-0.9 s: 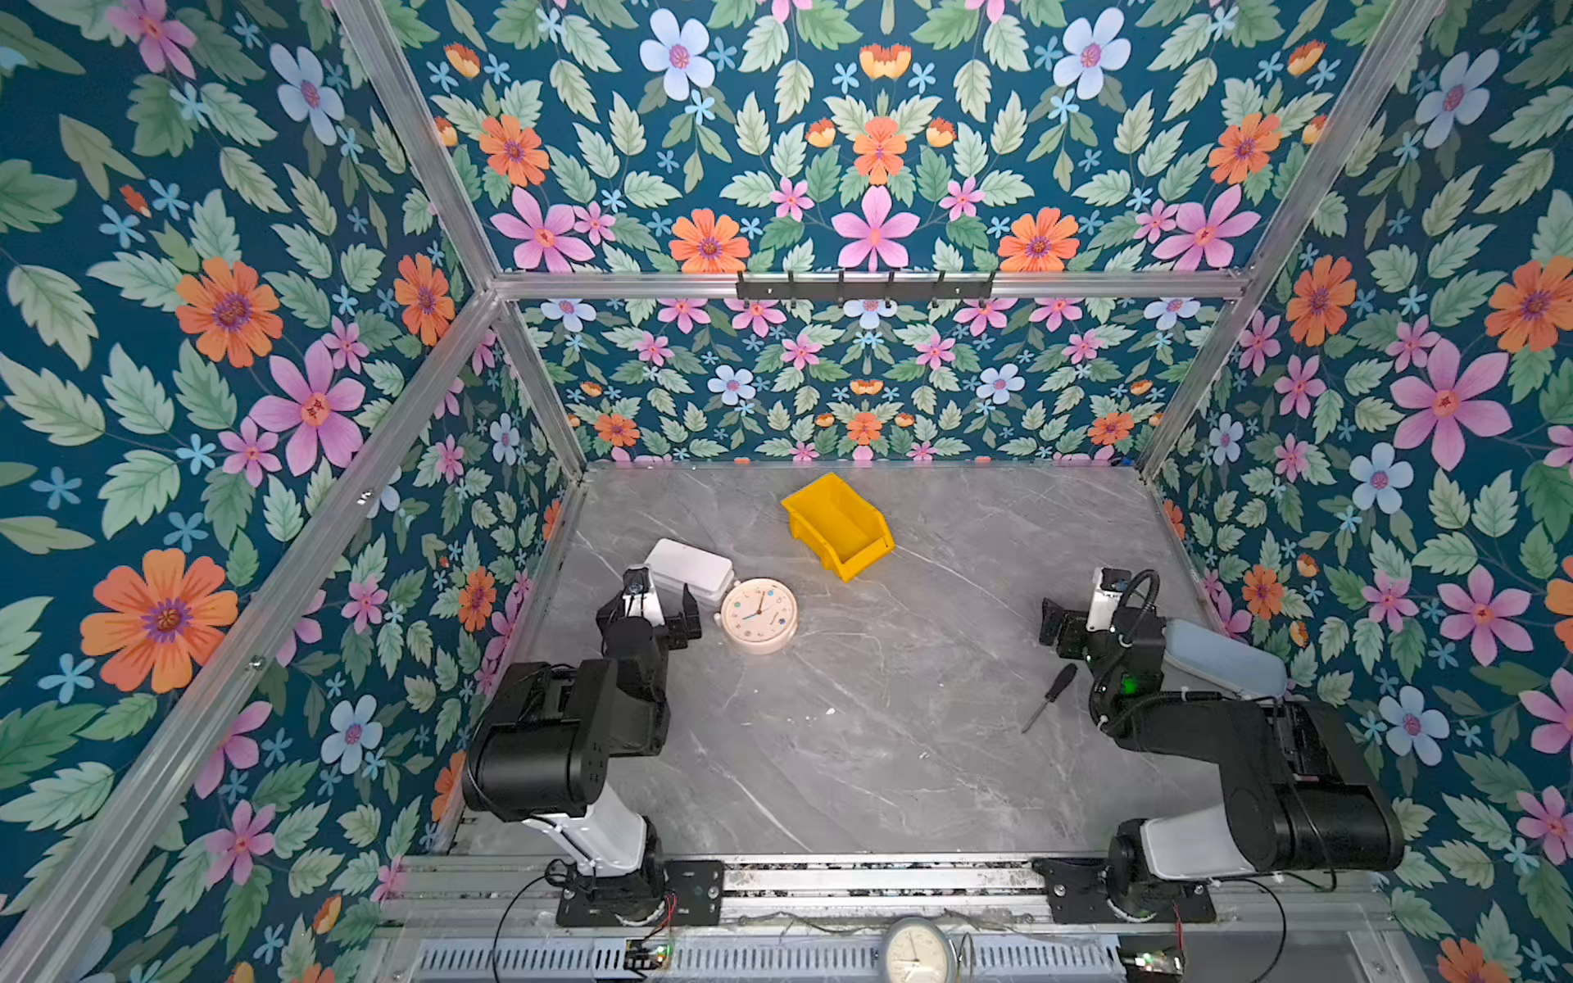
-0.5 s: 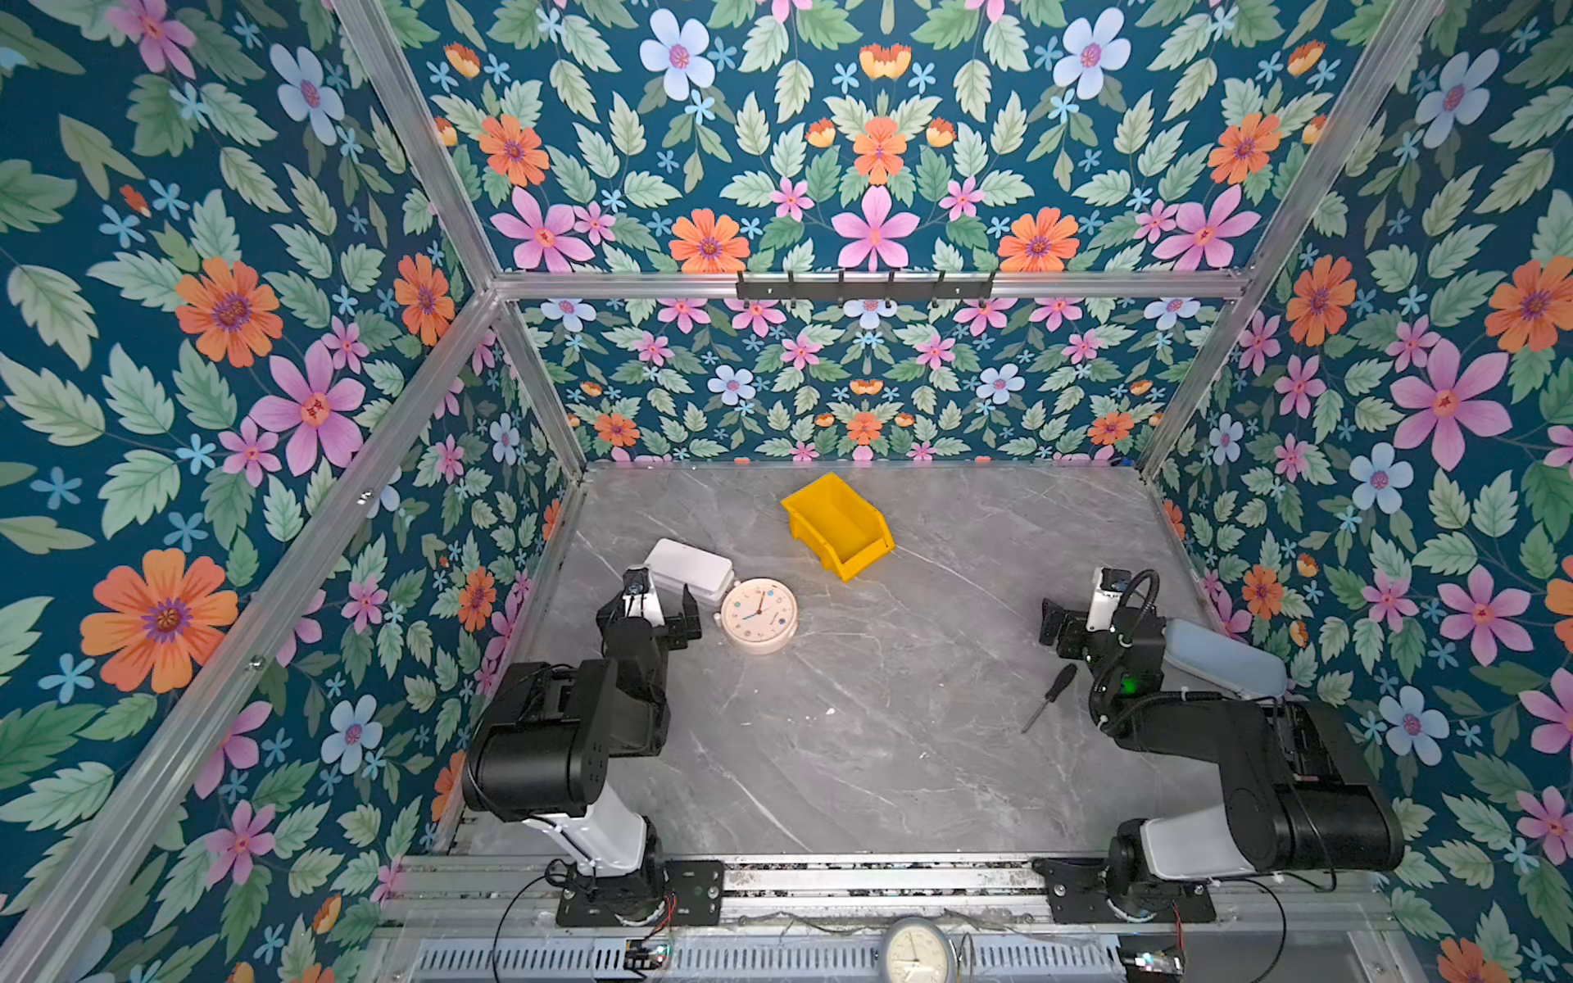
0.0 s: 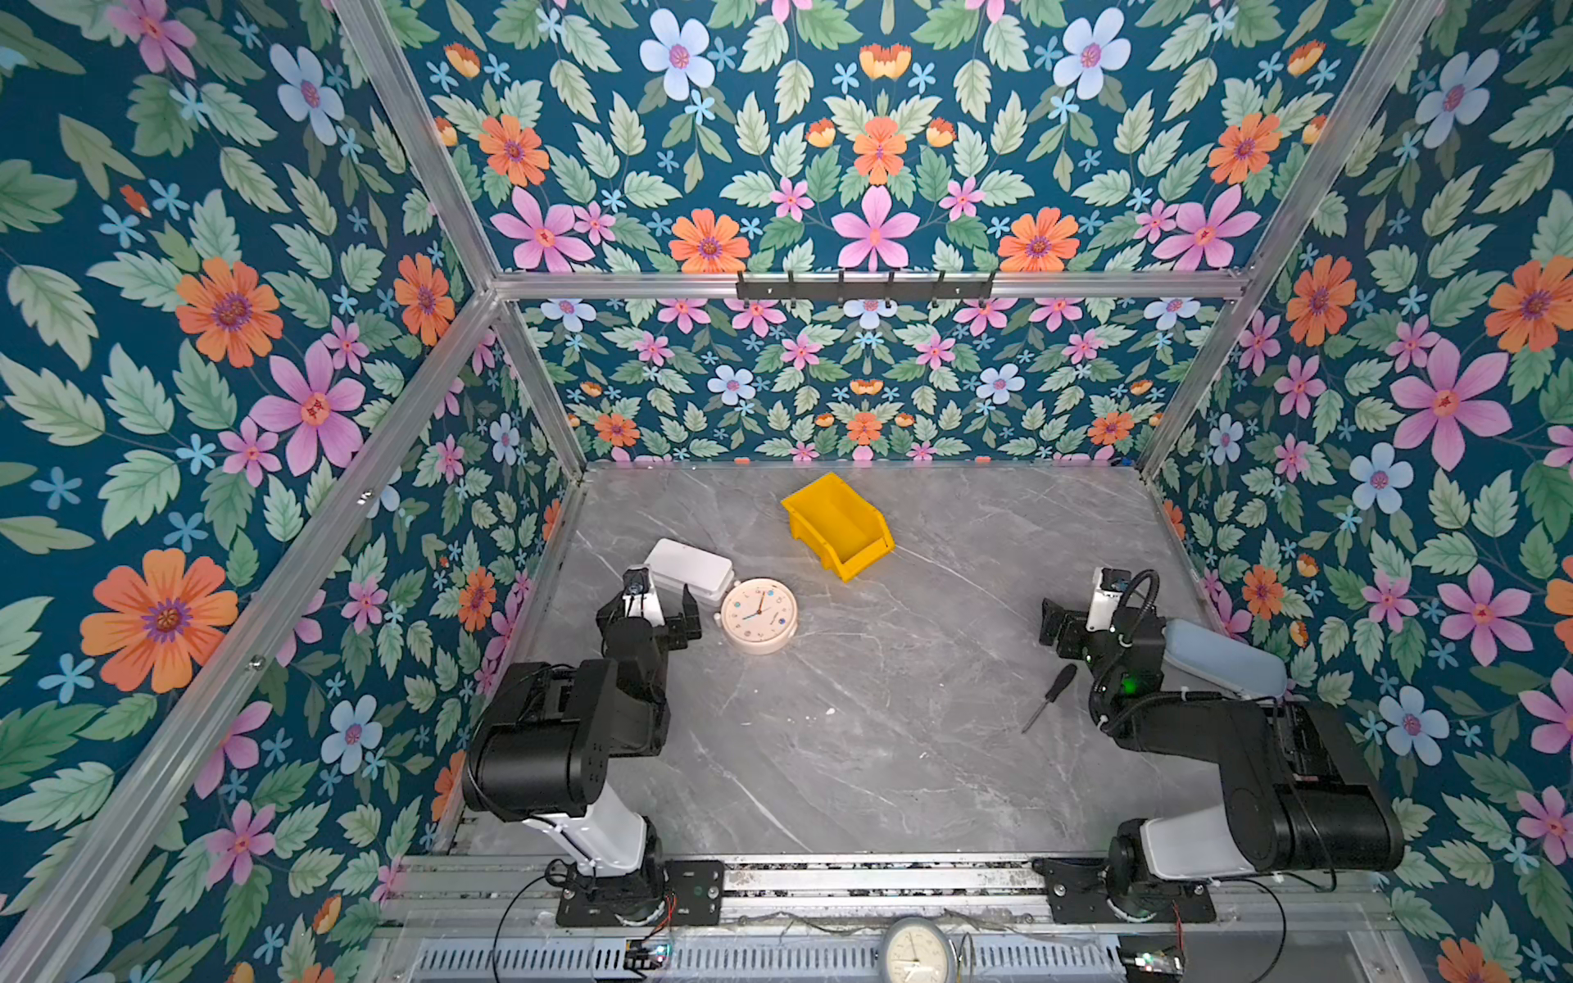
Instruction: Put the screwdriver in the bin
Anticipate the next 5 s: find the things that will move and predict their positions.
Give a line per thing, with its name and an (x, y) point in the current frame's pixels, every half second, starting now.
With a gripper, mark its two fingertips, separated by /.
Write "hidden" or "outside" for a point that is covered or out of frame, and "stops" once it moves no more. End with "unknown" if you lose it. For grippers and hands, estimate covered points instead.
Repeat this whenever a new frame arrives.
black screwdriver: (1052, 695) (1052, 695) (1052, 695) (1052, 695) (1052, 695) (1052, 695) (1050, 695) (1049, 689) (1035, 659) (992, 622) (936, 566)
left gripper: (624, 587)/(686, 585) (637, 583)/(700, 585) (731, 575)/(788, 597) (841, 612)/(879, 657) (896, 637)/(925, 696) (904, 644)/(929, 705) (902, 641)/(926, 702) (899, 636)/(924, 698) (889, 634)/(917, 694) (867, 632)/(898, 687) (830, 629)/(869, 679)
right gripper: (1042, 600)/(1099, 597) (1048, 585)/(1105, 585) (1069, 600)/(1120, 604) (1066, 650)/(1115, 659) (1041, 669)/(1092, 683) (1036, 670)/(1082, 688) (1045, 678)/(1067, 685) (1044, 672)/(1066, 679) (1030, 641)/(1049, 648) (983, 605)/(1002, 608) (927, 549)/(944, 549)

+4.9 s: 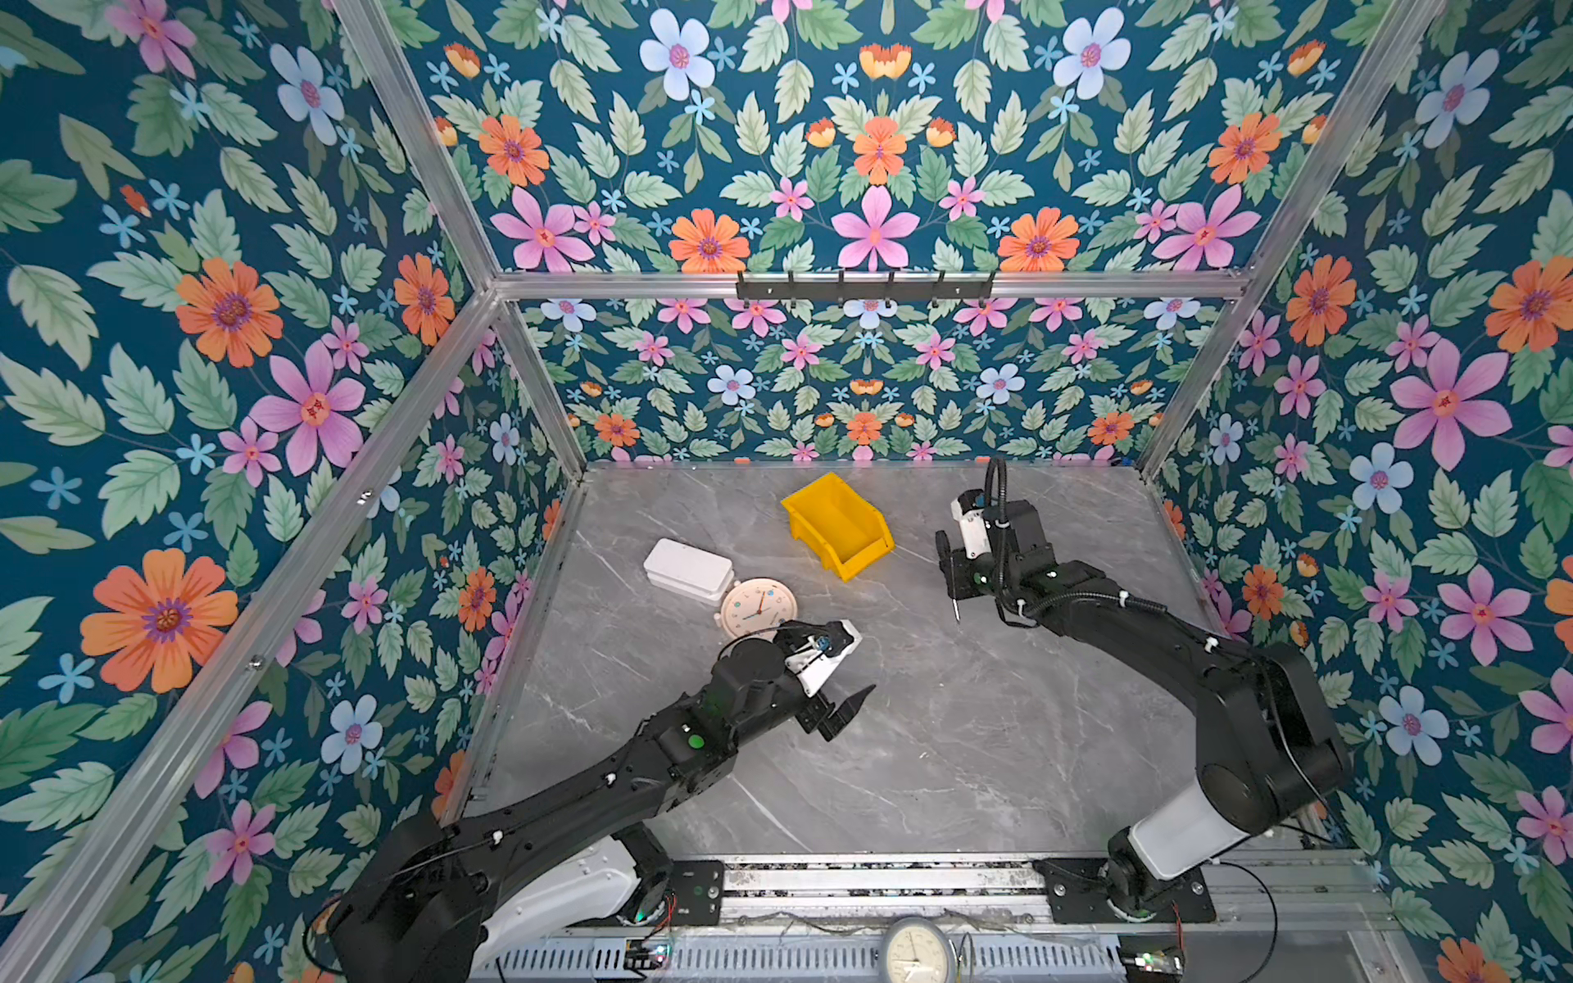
black screwdriver: (951, 578) (896, 534) (852, 501) (841, 501) (831, 514) (832, 524) stops
left gripper: (841, 632)/(877, 683) (801, 623)/(845, 666) (771, 615)/(820, 651) (767, 610)/(819, 645) (770, 614)/(822, 650) (773, 613)/(825, 647) (770, 608)/(822, 641) (738, 592)/(793, 616) (687, 585)/(745, 599) (654, 587)/(714, 593) (629, 590)/(691, 590)
right gripper: (941, 560)/(959, 560) (887, 519)/(903, 519) (845, 488)/(860, 488) (833, 490)/(848, 490) (823, 504)/(838, 504) (822, 511)/(848, 509) (825, 508)/(863, 505) (862, 507)/(903, 503) (940, 528)/(986, 525) (1014, 563)/(1064, 564) (1064, 595)/(1118, 600)

